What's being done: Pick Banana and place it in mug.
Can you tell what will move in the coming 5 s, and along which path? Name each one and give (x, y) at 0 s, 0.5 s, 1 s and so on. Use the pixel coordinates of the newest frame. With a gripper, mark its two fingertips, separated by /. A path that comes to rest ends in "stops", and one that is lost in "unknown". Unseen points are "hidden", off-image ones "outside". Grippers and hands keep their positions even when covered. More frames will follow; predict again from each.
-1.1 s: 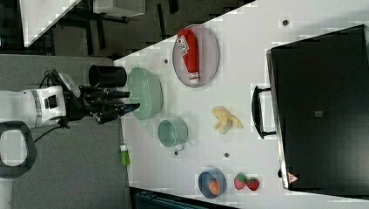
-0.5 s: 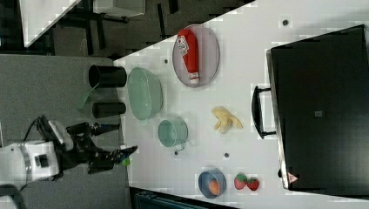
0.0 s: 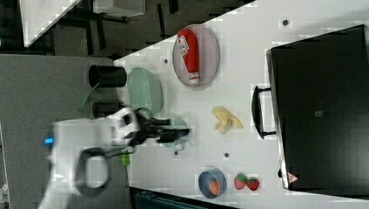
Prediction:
yellow peeled toy banana: (225, 120) (225, 120) (223, 120) (213, 121) (203, 122) (187, 125) (165, 131) (144, 136) (146, 129) (164, 118) (181, 107)
black robot gripper: (189, 131)/(171, 122) (216, 125)/(204, 119) (234, 121)/(226, 118) (224, 124)/(215, 121) (213, 127)/(204, 124) (197, 131)/(188, 129) (174, 138)/(167, 135) (152, 144)/(146, 142) (154, 137)/(148, 136) (162, 132)/(157, 131) (168, 128)/(162, 126)

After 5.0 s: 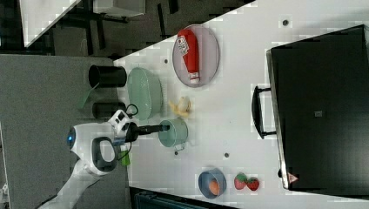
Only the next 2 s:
black robot gripper: (170, 128)/(164, 126) (152, 127)/(139, 123) (139, 128)/(121, 120) (142, 138)/(125, 119) (144, 143)/(127, 119)

